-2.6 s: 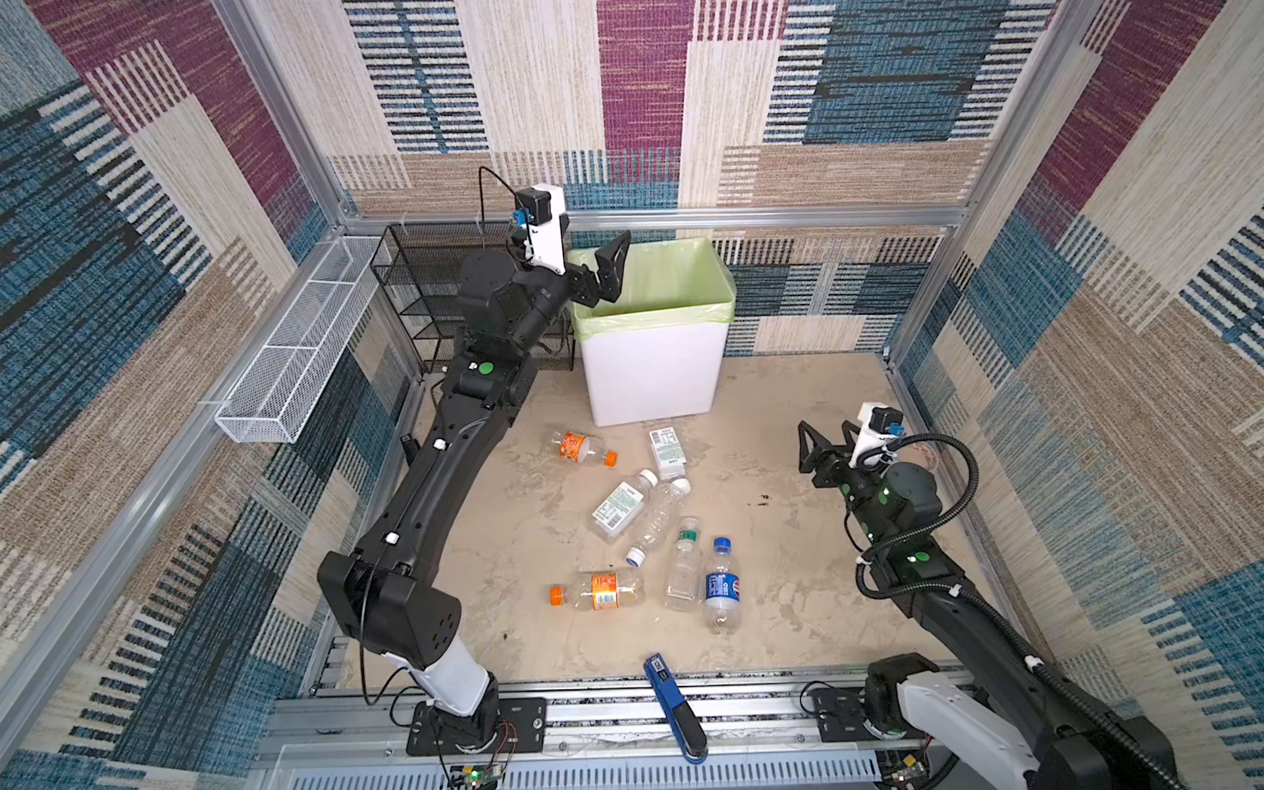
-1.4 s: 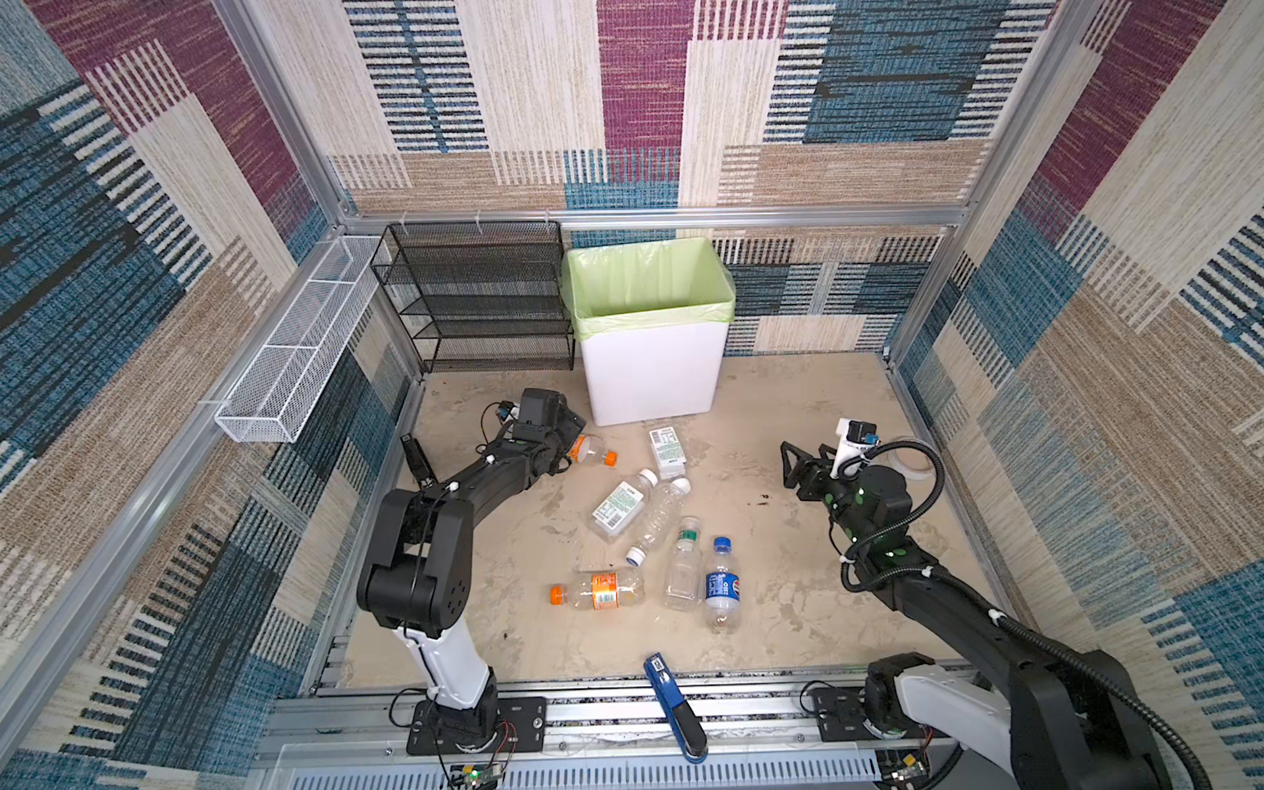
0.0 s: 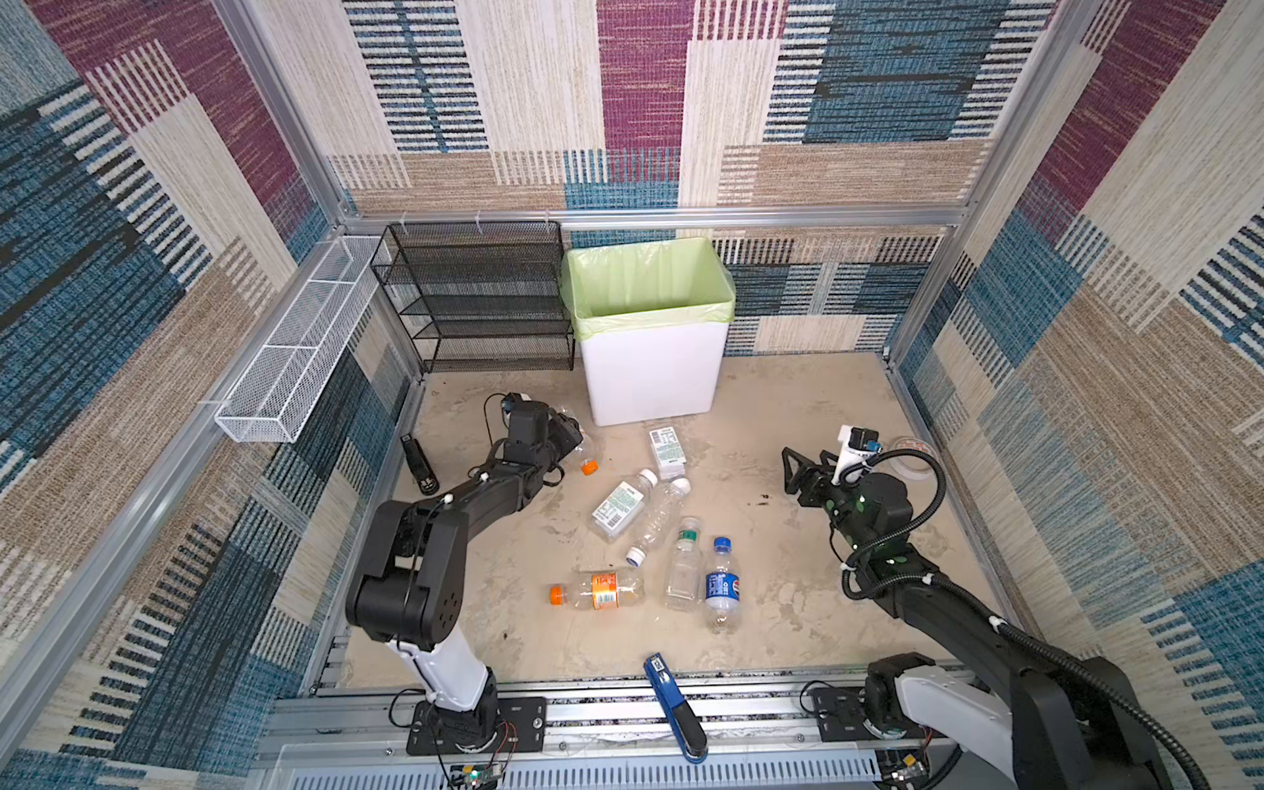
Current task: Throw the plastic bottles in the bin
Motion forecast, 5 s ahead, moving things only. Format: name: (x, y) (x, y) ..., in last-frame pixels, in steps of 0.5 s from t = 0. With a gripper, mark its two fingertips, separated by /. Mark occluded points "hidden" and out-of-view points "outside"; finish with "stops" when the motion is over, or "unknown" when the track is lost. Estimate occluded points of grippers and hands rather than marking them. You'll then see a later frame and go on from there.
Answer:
orange-capped plastic bottle: (579, 440) (563, 400) (568, 340) (609, 292) (629, 388) (588, 437) (575, 447) (578, 453) (577, 447) (574, 442) (569, 433)
blue-label plastic bottle: (723, 585) (723, 585) (723, 585) (723, 585) (732, 586) (757, 590) (778, 594) (795, 596) stops
left gripper: (563, 448)/(583, 431) (544, 410)/(583, 404) (539, 354)/(596, 358) (587, 239)/(629, 222) (602, 253)/(638, 233) (560, 365)/(584, 354) (544, 404)/(561, 405) (562, 412)/(581, 423) (568, 421)/(589, 434) (567, 430)/(590, 442) (557, 426)/(587, 436)
right gripper: (784, 448)/(824, 452) (790, 441)/(831, 445) (803, 436)/(845, 440) (804, 432)/(846, 436) (801, 434)/(844, 438) (759, 458)/(791, 459) (734, 469)/(762, 466) (729, 470)/(757, 466) (733, 468)/(759, 464) (742, 467)/(767, 463) (762, 467)/(784, 466)

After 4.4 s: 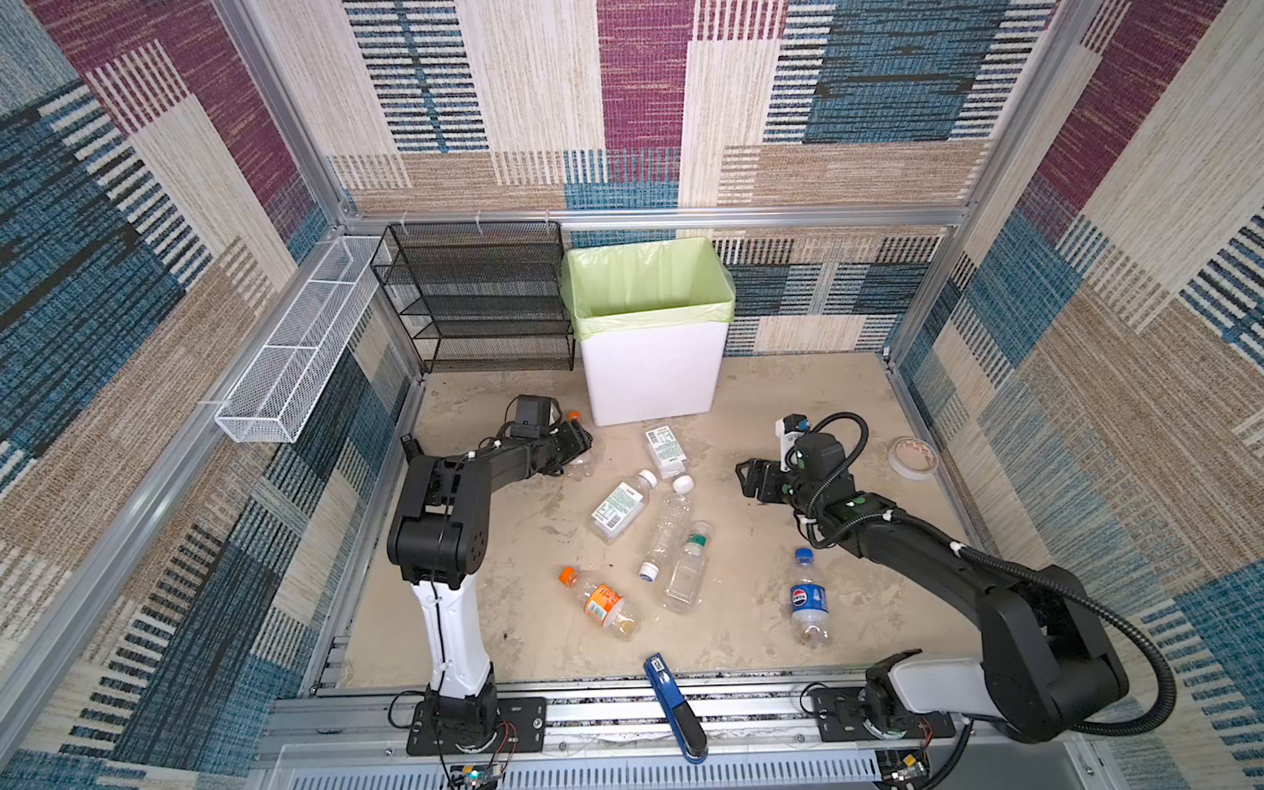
orange-capped plastic bottle: (575, 440) (571, 446) (563, 381) (565, 273) hidden hidden hidden hidden hidden hidden hidden
blue-label plastic bottle: (808, 598) (798, 596) (798, 596) (798, 596) (800, 596) (801, 596) (799, 596) (796, 596) (790, 594) (767, 482) (794, 374)
left gripper: (569, 429)/(591, 440) (561, 436)/(587, 448) (541, 384)/(588, 385) (537, 291)/(599, 282) (566, 205)/(621, 198) (571, 244)/(616, 243) (553, 336)/(586, 334) (535, 429)/(555, 425) stops
right gripper: (737, 466)/(762, 462) (762, 470)/(784, 468) (761, 456)/(785, 457) (760, 441)/(787, 445) (761, 438)/(791, 443) (766, 454)/(797, 460) (772, 512)/(803, 518) (778, 571)/(810, 577) (772, 583)/(806, 591) (751, 470)/(783, 475) (777, 367)/(821, 369)

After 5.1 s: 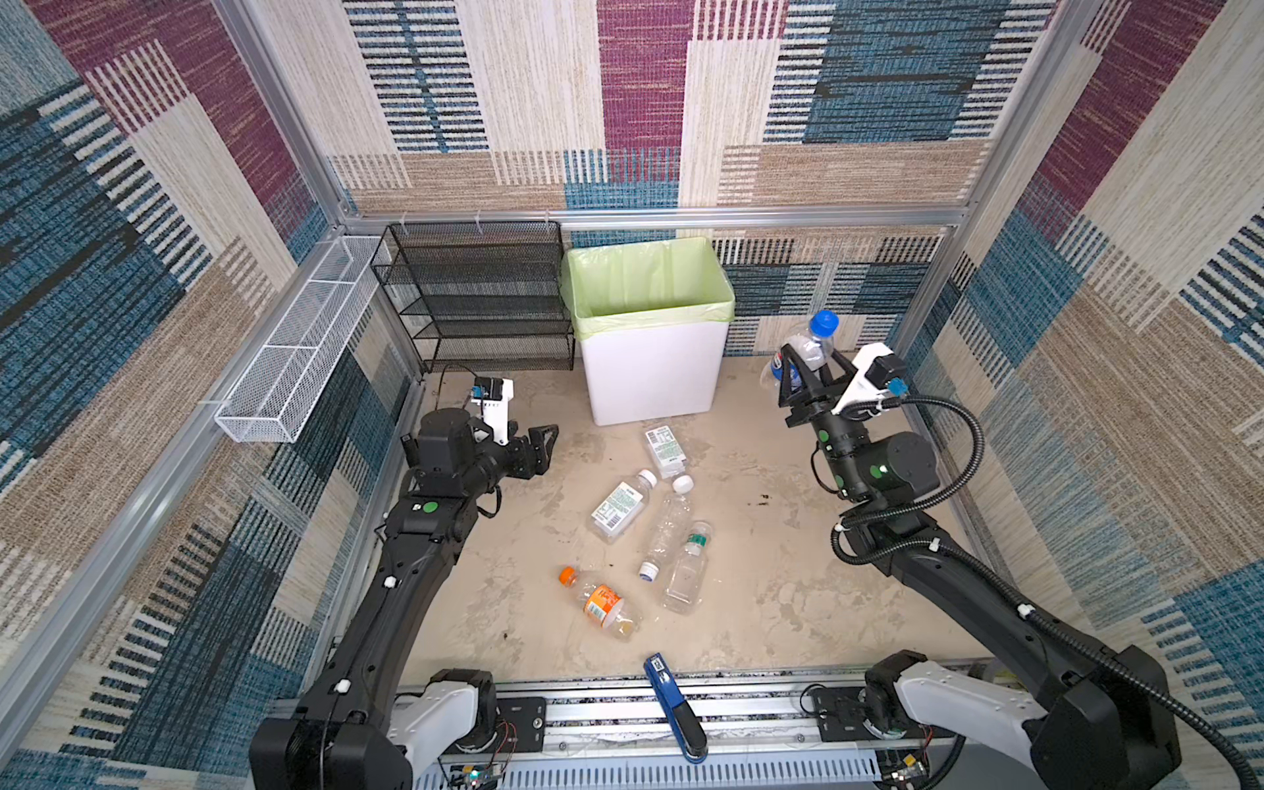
blue-label plastic bottle: (802, 354) (774, 188) hidden hidden hidden hidden hidden hidden hidden hidden hidden
orange-capped plastic bottle: (600, 602) (600, 602) (600, 602) (600, 602) (600, 602) (600, 602) (600, 579) (599, 549) (598, 519) (611, 422) (627, 254)
left gripper: (533, 431)/(559, 427) (529, 429)/(555, 423) (531, 469)/(556, 466) (533, 510)/(557, 510) (556, 554)/(576, 545) (578, 598)/(595, 580) (584, 581)/(604, 565) (586, 549)/(611, 538) (589, 517)/(618, 512) (590, 413)/(642, 419) (600, 258)/(659, 258)
right gripper: (784, 348)/(831, 350) (749, 188)/(808, 190) (758, 259)/(812, 262) (768, 330)/(816, 334) (775, 373)/(814, 379) (781, 416)/(812, 424) (781, 426)/(811, 433) (780, 427)/(809, 434) (778, 429)/(808, 434) (787, 421)/(818, 428) (792, 418)/(825, 427)

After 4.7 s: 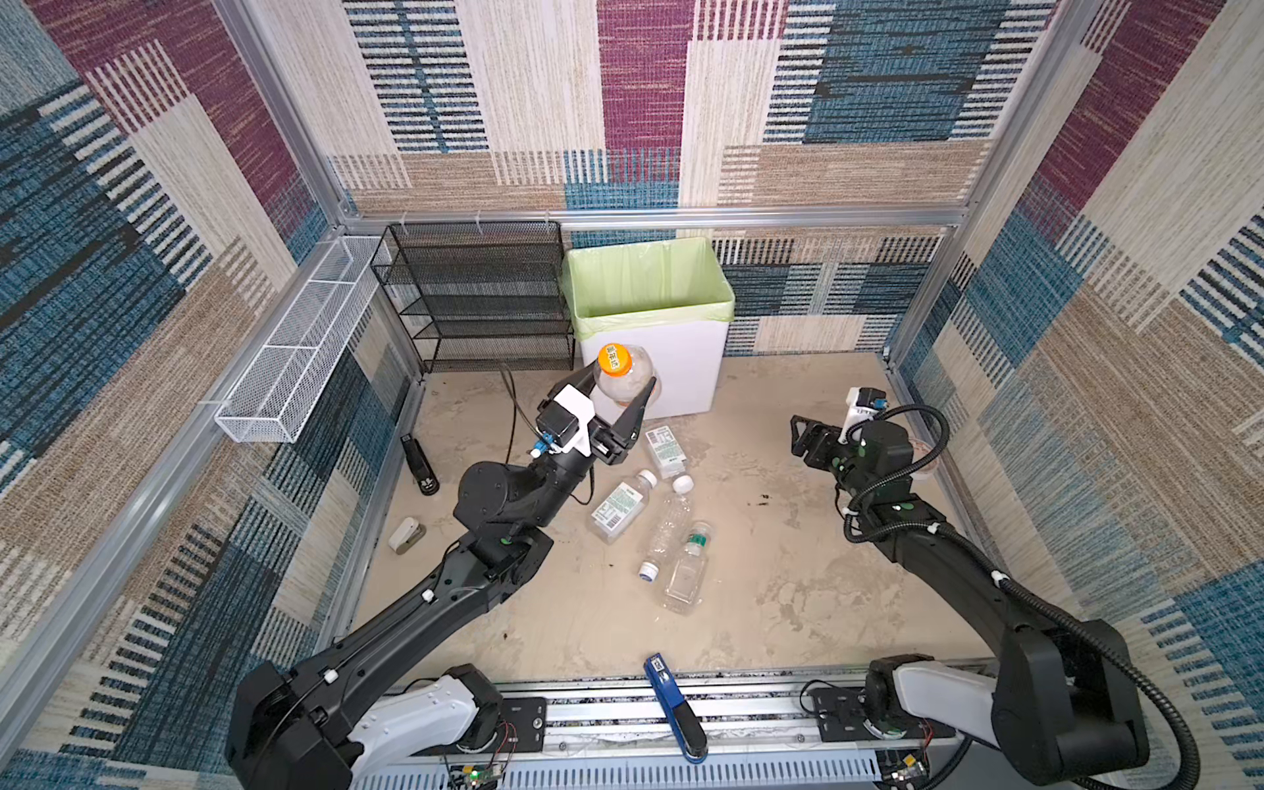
orange-capped plastic bottle: (622, 381) (630, 170) hidden hidden hidden hidden hidden hidden hidden hidden hidden
clear bottle with green neck band: (687, 567) (687, 567) (687, 567) (687, 567) (687, 569) (705, 569) hidden (786, 405) (829, 286) (837, 188) hidden
left gripper: (594, 363)/(656, 379) (604, 188)/(662, 178) (624, 247)/(663, 232) (579, 354)/(607, 347) (550, 412)/(573, 410) (547, 419)/(569, 417) (547, 419)/(571, 419) (553, 425)/(577, 425) (558, 429)/(584, 429) (569, 436)/(595, 435) (591, 451)/(614, 452)
right gripper: (792, 417)/(824, 425) (792, 419)/(826, 429) (789, 427)/(822, 435) (729, 496)/(753, 490) (684, 554)/(708, 552) (683, 579)/(715, 583) (731, 549)/(756, 553) (764, 419)/(802, 427) (794, 305)/(850, 318) (788, 237)/(848, 249) (779, 302)/(834, 307)

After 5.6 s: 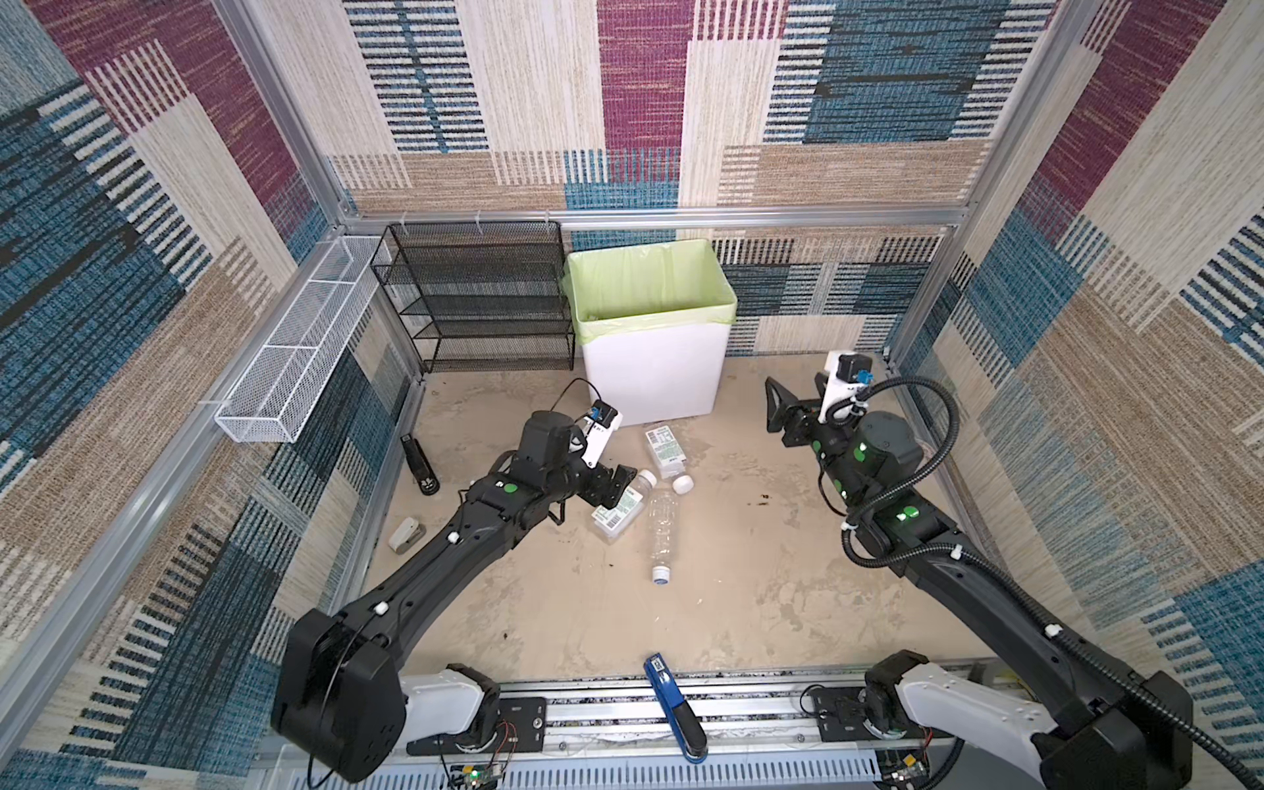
square bottle with green-white label: (620, 506) (620, 506) (618, 501) (615, 496) (607, 450) (601, 320) hidden hidden hidden hidden hidden
left gripper: (616, 468)/(638, 472) (616, 483)/(640, 497) (613, 484)/(638, 499) (610, 481)/(635, 495) (593, 446)/(626, 459) (577, 334)/(628, 336) (581, 285)/(632, 278) (594, 303)/(629, 293) (562, 390)/(585, 385) (557, 414)/(580, 410) (563, 417)/(586, 415)
right gripper: (768, 379)/(818, 377) (767, 466)/(800, 471) (765, 482)/(795, 489) (763, 481)/(793, 488) (756, 475)/(785, 482) (752, 467)/(781, 473) (750, 465)/(779, 471) (745, 468)/(773, 472) (672, 508)/(696, 507) (657, 522)/(681, 523) (660, 527)/(685, 532)

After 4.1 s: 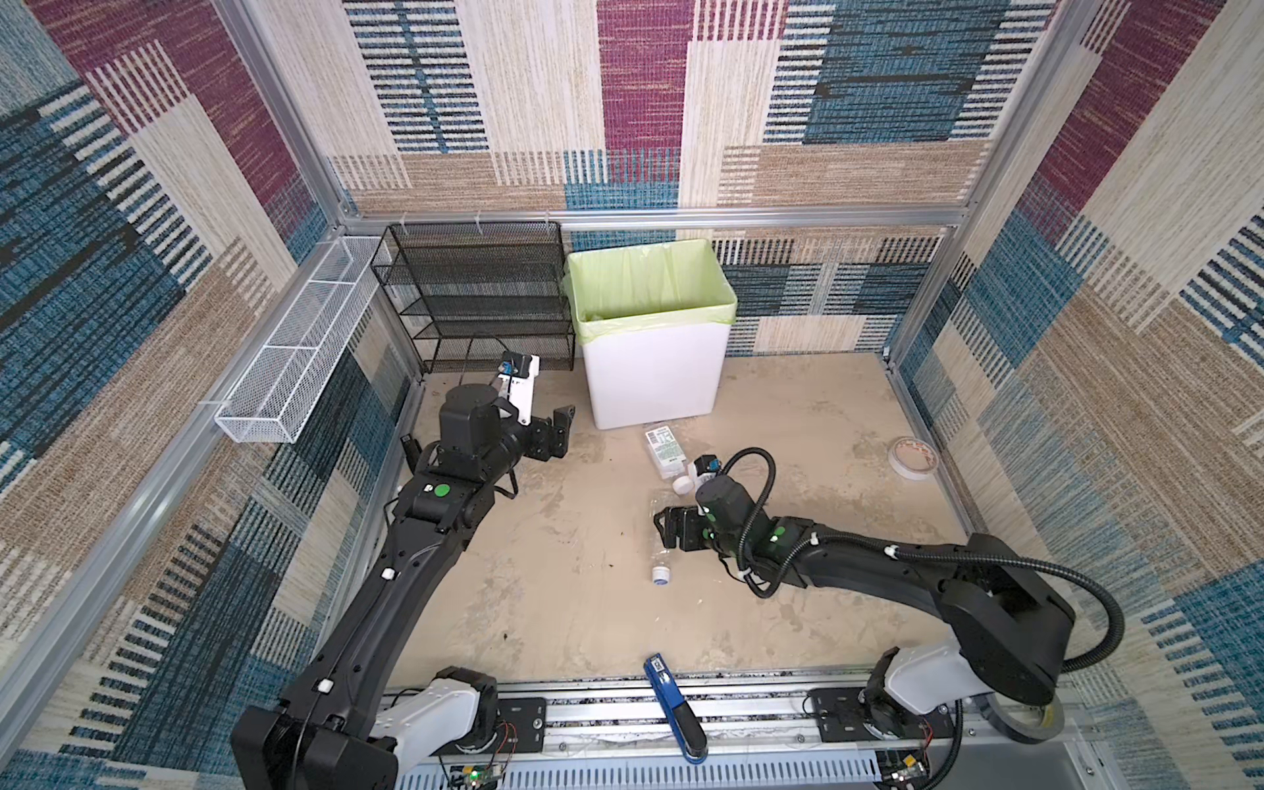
clear unlabelled bottle: (664, 535) (669, 537) (674, 539) (698, 552) (711, 541) (751, 422) (775, 292) (699, 268) hidden hidden hidden
left gripper: (553, 411)/(575, 407) (558, 414)/(581, 411) (564, 418)/(587, 416) (566, 419)/(591, 417) (567, 419)/(592, 418) (570, 423)/(596, 422) (572, 429)/(600, 423) (568, 428)/(599, 417) (581, 442)/(611, 434) (591, 458)/(617, 456) (589, 467)/(612, 468)
right gripper: (654, 517)/(677, 515) (657, 523)/(682, 524) (661, 528)/(686, 533) (676, 543)/(705, 548) (687, 534)/(718, 537) (726, 424)/(771, 426) (740, 295)/(800, 303) (682, 215)/(740, 215) (656, 224)/(698, 221) (661, 292)/(693, 290) (652, 373)/(683, 368)

